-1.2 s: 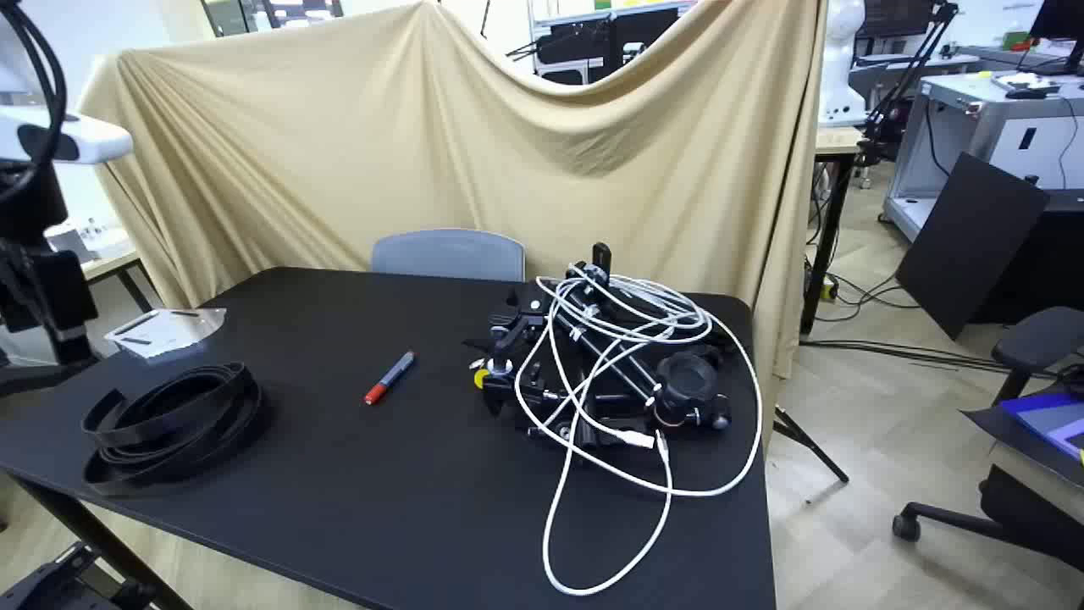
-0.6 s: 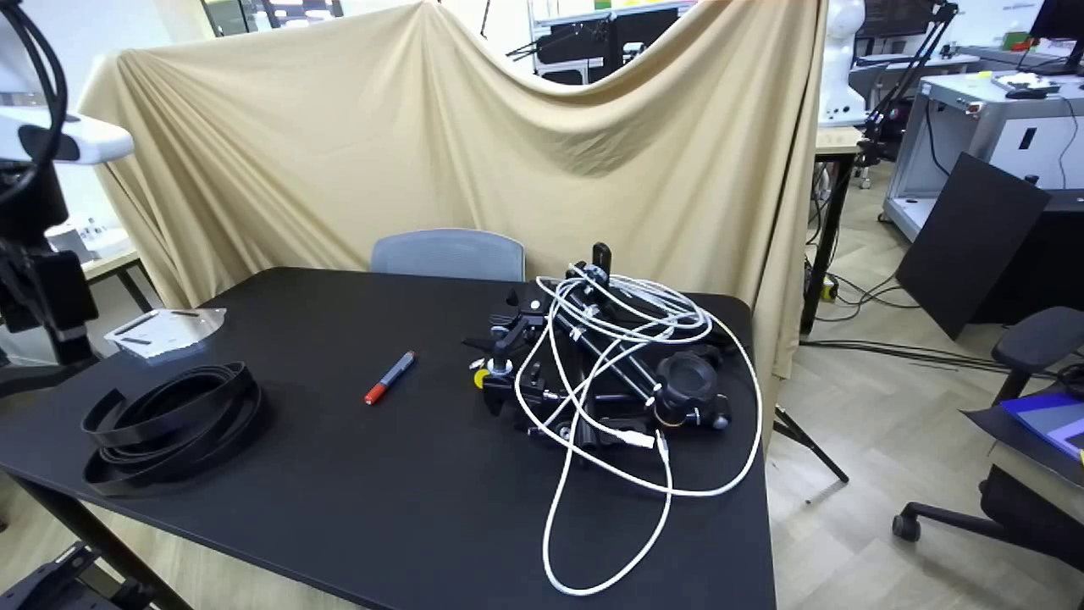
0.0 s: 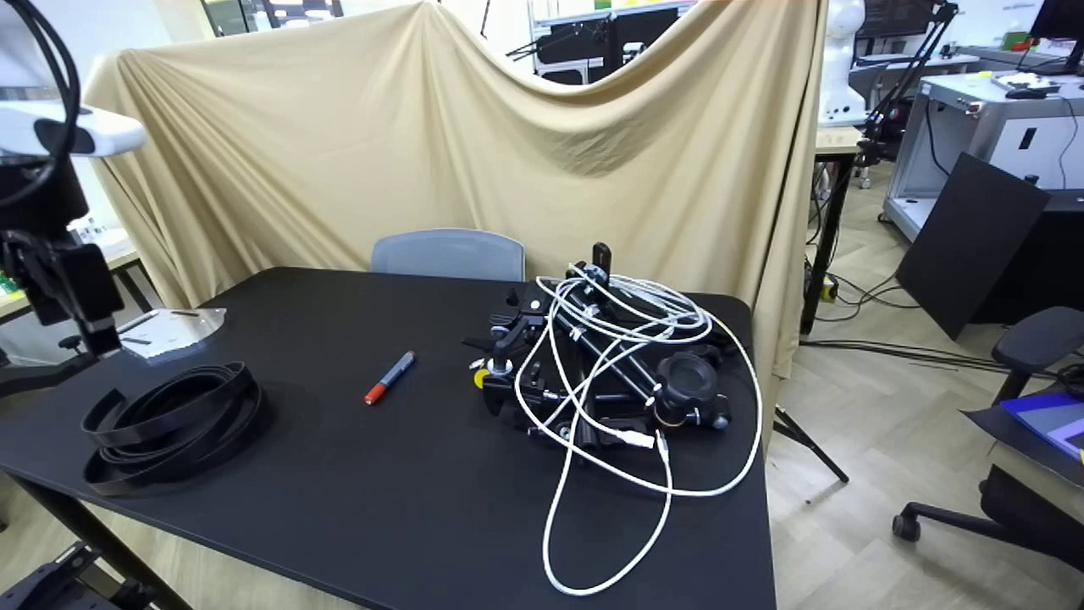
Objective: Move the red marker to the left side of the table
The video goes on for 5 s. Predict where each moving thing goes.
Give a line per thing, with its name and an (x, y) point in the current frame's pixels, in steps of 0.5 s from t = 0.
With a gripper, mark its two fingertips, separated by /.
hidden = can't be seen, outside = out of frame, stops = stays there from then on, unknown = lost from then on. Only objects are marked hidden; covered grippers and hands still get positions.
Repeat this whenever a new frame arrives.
red-capped gray marker: (390, 378) (390, 378) (390, 378) (390, 378) (390, 378) (390, 378) (390, 378) (390, 377) (390, 370) (377, 352) (338, 356)
black two-finger gripper: (52, 322)/(108, 352) (205, 322)/(259, 337) (291, 322)/(343, 332) (306, 317)/(359, 326) (323, 321)/(375, 328) (350, 338)/(401, 345) (370, 353)/(410, 358) (385, 365)/(408, 368) (389, 361)/(401, 364) (375, 345)/(389, 347) (338, 347)/(352, 351)

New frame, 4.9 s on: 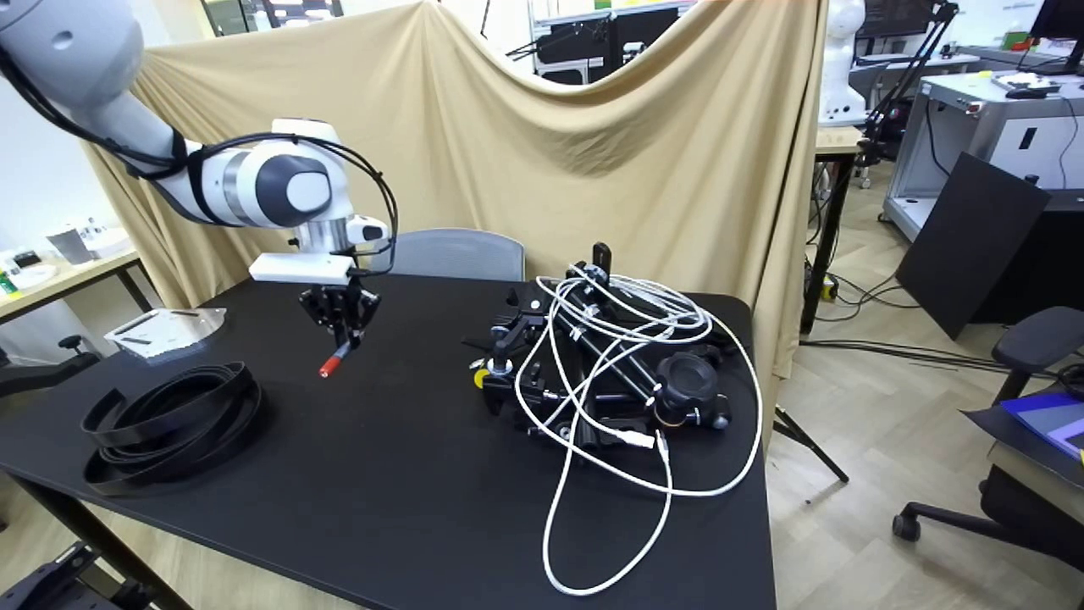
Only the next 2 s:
red-capped gray marker: (342, 352) (314, 378) (312, 386) (312, 394) (312, 400)
black two-finger gripper: (342, 344)/(356, 347) (314, 369)/(327, 373) (305, 367)/(330, 372) (299, 362)/(335, 369) (293, 358)/(339, 366)

